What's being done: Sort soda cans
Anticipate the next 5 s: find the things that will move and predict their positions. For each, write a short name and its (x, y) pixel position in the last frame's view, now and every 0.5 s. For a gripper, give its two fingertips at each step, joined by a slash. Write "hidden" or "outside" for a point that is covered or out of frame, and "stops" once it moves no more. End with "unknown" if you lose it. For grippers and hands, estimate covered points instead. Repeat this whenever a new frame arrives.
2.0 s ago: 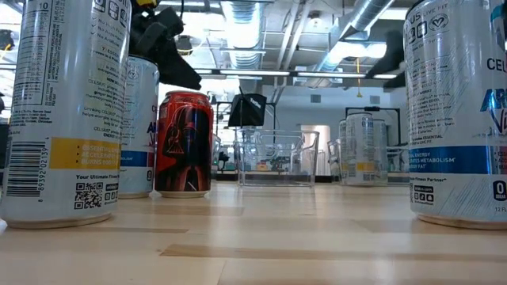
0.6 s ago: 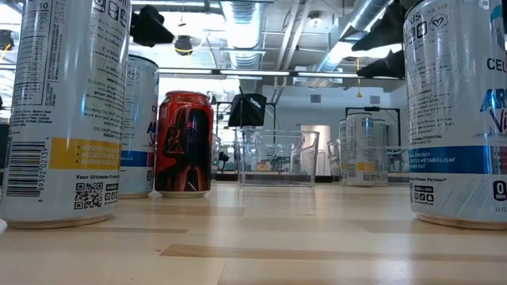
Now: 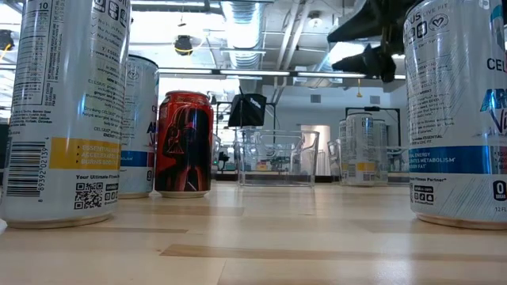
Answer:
white Celsius can with yellow band: (69, 101) (69, 101) (52, 101) (46, 101) (46, 100) (40, 99) (40, 100) (55, 101) (80, 99) (105, 98) (166, 93)
robot's left gripper: (128, 17)/outside outside (111, 10)/outside outside outside outside outside (73, 4)/outside (87, 23)/outside (118, 45)/outside (200, 33)/outside
robot's right gripper: (327, 40)/(332, 68) (328, 25)/(330, 55) (335, 15)/(333, 49) (338, 12)/(334, 47) (339, 14)/(336, 50) (339, 14)/(336, 50) (339, 14)/(336, 50) (339, 14)/(336, 50) (339, 14)/(336, 50) (340, 14)/(336, 50) outside/(337, 36)

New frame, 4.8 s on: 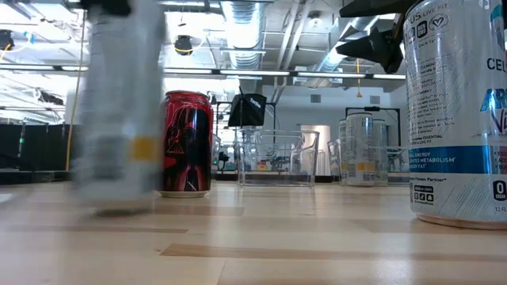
white Celsius can with yellow band: (120, 97) (234, 87) (290, 123) (329, 135) (327, 135) (325, 135) (324, 135) (325, 136) (334, 130) (366, 106) (386, 104)
robot's left gripper: (161, 38)/(137, 4) (240, 46)/(241, 23) (287, 89)/(294, 76) (322, 94)/(332, 84) (324, 86)/(334, 73) (300, 47)/(308, 29) (278, 59)/(287, 47) (277, 60)/(286, 48) (273, 62)/(285, 53) (269, 55)/(282, 44) (235, 23)/(247, 8)
robot's right gripper: (340, 12)/(336, 50) (352, 2)/(353, 35) (359, 23)/(362, 49) (360, 61)/(363, 80) (352, 51)/(353, 71) (327, 32)/(324, 52) (314, 56)/(314, 83) (312, 95)/(312, 113) (319, 88)/(322, 101) (359, 56)/(364, 68) (391, 65)/(402, 71)

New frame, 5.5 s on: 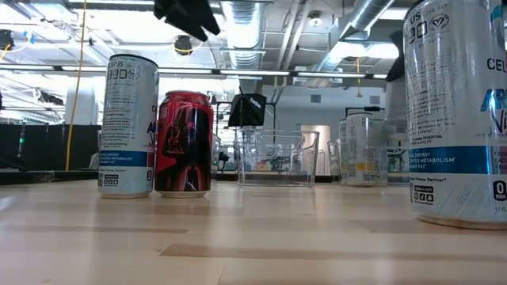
white Celsius can with yellow band: (406, 102) (396, 132) (389, 148) stops
robot's left gripper: (207, 39)/(218, 34) (185, 32)/(197, 26) (183, 30)/(195, 25) (162, 45)/(172, 43) (162, 49)/(169, 49) (184, 74)/(186, 80) (176, 56)/(176, 59) (141, 71)/(140, 69) (126, 99)/(127, 98) (129, 96)/(130, 95) (134, 94)/(134, 91)
robot's right gripper: (385, 80)/(399, 83) (376, 113)/(392, 117) (371, 120)/(388, 124) (368, 113)/(388, 119) (379, 49)/(392, 66) outside/(399, 37) outside/(393, 39) outside/(467, 51) outside/(479, 65) outside/(486, 82) outside/(490, 53)

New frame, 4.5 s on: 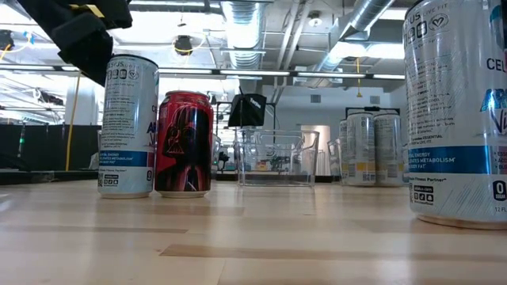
white Celsius can with blue band: (460, 109) (459, 109) (458, 109) (458, 109) (458, 109) (455, 108) (446, 106) stops
red soda can: hidden hidden hidden (484, 127) (483, 127) hidden hidden hidden (337, 75) (296, 82) (285, 96)
robot's left gripper: (129, 96)/(130, 95) (134, 94)/(134, 91) (134, 93)/(135, 90) (134, 93)/(135, 90) (134, 93)/(136, 90) (135, 92)/(138, 89) (135, 92)/(138, 90) (135, 91)/(138, 90) (138, 87)/(142, 88) stops
robot's right gripper: outside/(486, 82) outside/(490, 53) outside/(481, 57) outside/(468, 99) outside/(459, 116) (501, 74)/(450, 94) (474, 13)/(427, 49) (407, 30)/(387, 53) (321, 50)/(324, 62) (295, 60)/(303, 67) (283, 93)/(295, 97)

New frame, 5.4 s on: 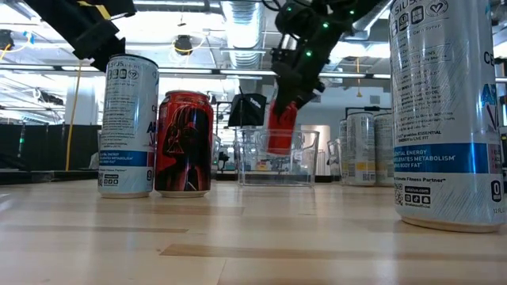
red soda can: (280, 127) (273, 133) (277, 142) (277, 142) (276, 141) (276, 144) (280, 154) stops
robot's right gripper: (273, 112)/(286, 114) (266, 120)/(279, 122) (271, 127)/(284, 130) (272, 127)/(285, 130) (268, 125)/(283, 129) (267, 132)/(282, 135) (272, 140)/(285, 142) (274, 141)/(287, 143) (273, 140)/(287, 142) (274, 141)/(293, 142) (264, 130)/(282, 131)

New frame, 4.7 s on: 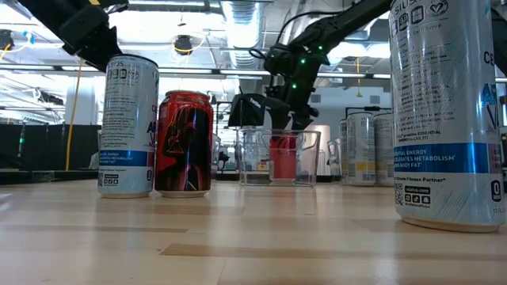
red and black Darth Vader can: (184, 144) (184, 144) (184, 144) (184, 144) (183, 144) (185, 144) (190, 145) (195, 146) (197, 146) stops
robot's left gripper: (136, 82)/(139, 81) (129, 87)/(135, 86) (129, 94)/(131, 91) (129, 94)/(132, 91) (127, 95)/(131, 91) (126, 96)/(129, 92) (126, 96)/(129, 92) (126, 96)/(129, 93) (125, 95)/(127, 91) stops
robot's right gripper: (272, 140)/(290, 141) (268, 118)/(285, 120) (268, 67)/(282, 76) (250, 43)/(237, 62) (190, 72)/(191, 84) (172, 95)/(177, 111) (179, 90)/(184, 105) (196, 61)/(202, 83) (184, 54)/(195, 86) (175, 96)/(191, 117) (189, 124)/(205, 138)

